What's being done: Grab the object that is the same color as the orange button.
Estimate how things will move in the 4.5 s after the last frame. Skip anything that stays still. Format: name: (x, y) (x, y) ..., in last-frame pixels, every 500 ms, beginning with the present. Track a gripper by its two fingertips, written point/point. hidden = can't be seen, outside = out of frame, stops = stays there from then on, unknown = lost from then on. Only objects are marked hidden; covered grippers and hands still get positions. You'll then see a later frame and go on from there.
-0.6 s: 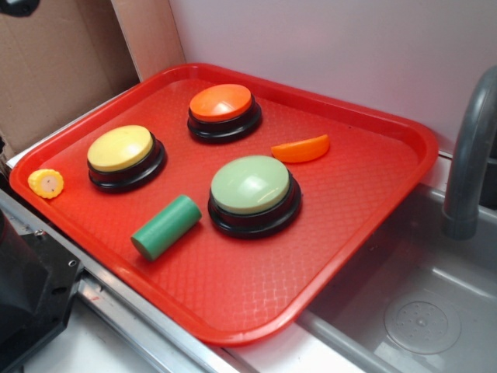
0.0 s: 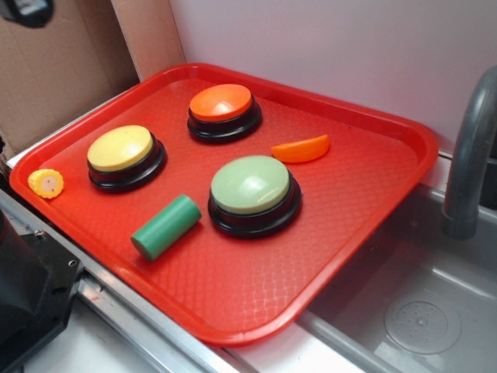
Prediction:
orange wedge-shaped toy: (301, 149) (301, 149) (301, 149) (301, 151) (301, 154) (300, 155) (295, 153) (291, 151) (269, 125) (231, 78)
robot's right gripper: (17, 16)/(52, 27) (150, 39)/(182, 54) (255, 83)/(287, 105) (300, 129)/(331, 157) (307, 144)/(337, 174) (307, 152)/(337, 180) (314, 159)/(332, 176) (309, 160)/(328, 176) (288, 120)/(310, 132) (228, 63)/(255, 70)

